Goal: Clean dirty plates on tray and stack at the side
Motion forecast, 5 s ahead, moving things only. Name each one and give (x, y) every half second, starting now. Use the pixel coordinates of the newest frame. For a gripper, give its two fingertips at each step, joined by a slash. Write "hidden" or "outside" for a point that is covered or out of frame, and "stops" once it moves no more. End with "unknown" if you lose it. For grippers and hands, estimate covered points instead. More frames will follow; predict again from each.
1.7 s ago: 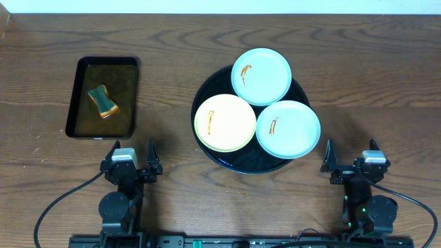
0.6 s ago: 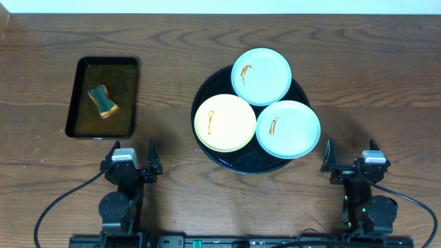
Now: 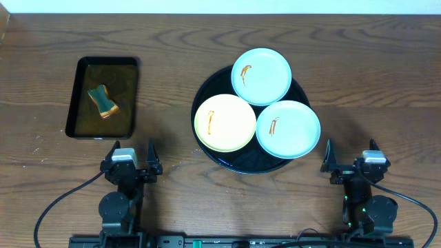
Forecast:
green and orange sponge: (103, 101) (103, 101) hidden (103, 101) (103, 101) (101, 96) (97, 88) (96, 82) (101, 81) (92, 64) (96, 78)
robot's left gripper: (121, 142)/(151, 140) (130, 141)/(159, 141) (127, 126)/(159, 128) (112, 98)/(144, 95) (94, 95)/(119, 83) (94, 108)/(113, 98) (104, 105)/(105, 104) (86, 75)/(88, 75) (105, 83)/(107, 82) (94, 67)/(95, 67) (89, 72)/(89, 71)

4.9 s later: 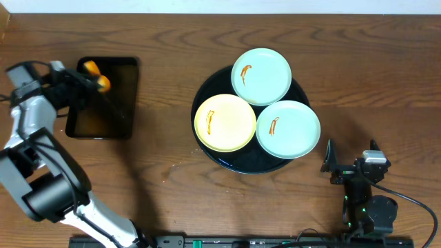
green and orange sponge: (96, 76) (95, 83) (94, 84) (90, 70) (83, 93) (93, 63) (96, 78) (102, 78) (97, 66) (101, 75) (97, 68)
robot's left gripper: (98, 76)/(98, 75) (98, 86)/(98, 84) (101, 83)/(101, 82) (97, 70)/(96, 68) (81, 95)/(81, 93) (98, 63)/(97, 62) (101, 79)/(101, 77) (108, 89)/(108, 88) (70, 43)/(71, 41) (100, 80)/(101, 78) (85, 65)/(86, 63)

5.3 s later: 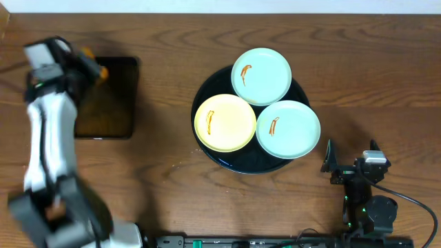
green and orange sponge: (94, 65) (80, 61) (66, 57) (105, 76) (158, 99) (211, 123) (222, 128) stops
robot's left gripper: (96, 70)/(96, 69) (90, 86)/(91, 85) (42, 49)/(44, 48) (196, 105)/(197, 105) (227, 127)/(228, 126) (218, 127)/(235, 124) (170, 101)/(197, 93) (139, 110)/(165, 97) (139, 115)/(166, 102) stops
robot's right gripper: (331, 140)/(370, 141) (331, 140)/(370, 141) (331, 140)/(370, 141) (331, 140)/(370, 141) (331, 140)/(370, 141) (331, 140)/(370, 141) (327, 140)/(369, 128) (299, 98)/(327, 69) (263, 61)/(277, 56) (240, 108)/(266, 102) (246, 112)/(258, 110)

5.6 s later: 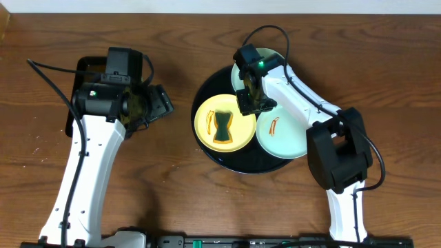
robot's left gripper: (140, 118)/(167, 105) (141, 118)/(167, 104) (140, 118)/(167, 104) (141, 117)/(167, 104) (143, 119)/(168, 105) (146, 121)/(171, 107) (166, 117)/(186, 107) (196, 126)/(218, 118) (205, 130)/(227, 125) (210, 131)/(231, 129) (214, 127)/(229, 126)
robot's right gripper: (245, 112)/(257, 110) (248, 115)/(257, 114) (250, 112)/(253, 111) (251, 114)/(252, 113) (249, 115)/(254, 114) (253, 117)/(256, 117) (252, 116)/(252, 116) stops

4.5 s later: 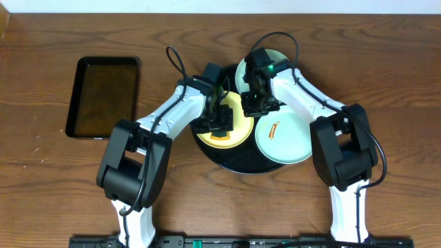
green and orange sponge: (220, 124) (220, 124) (220, 125) (227, 116) (225, 117) (215, 119) (207, 112) (217, 110) (211, 113) (201, 104) (203, 113)
robot's left gripper: (210, 131)/(231, 129) (214, 127)/(229, 126) (221, 126)/(222, 126) (229, 115)/(231, 115) (228, 113)/(229, 112) (212, 120)/(214, 120) (195, 113)/(197, 112) (219, 105)/(220, 105) (211, 112)/(212, 112) (184, 99)/(185, 98) (209, 114)/(211, 114)

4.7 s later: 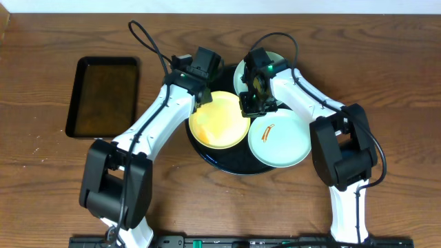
green and orange sponge: (198, 101) (206, 121) (206, 127) (196, 112) (177, 106) (156, 91) (125, 91) (97, 96) (99, 99) (103, 105) (103, 106)
yellow plate: (219, 120) (220, 122) (219, 123) (216, 121) (214, 115) (232, 101) (235, 100) (233, 99) (232, 88) (238, 89) (266, 84)
robot's left gripper: (187, 96)/(189, 95) (214, 125)/(216, 124) (198, 136)/(200, 136) (175, 114)/(176, 114) (170, 102)/(172, 102) (165, 95)/(167, 95) (109, 83)/(110, 83) (92, 93)/(93, 93) (96, 98)/(97, 97) (100, 105)/(101, 104) (100, 105)/(101, 104)
robot's right gripper: (248, 115)/(248, 115) (248, 115)/(248, 115) (247, 116)/(247, 116) (245, 116)/(245, 116) (240, 106)/(240, 106) (262, 86)/(262, 86) (257, 87)/(257, 87) (245, 80)/(245, 80) (239, 72)/(239, 72) (237, 75)/(237, 75) (235, 77)/(235, 77)

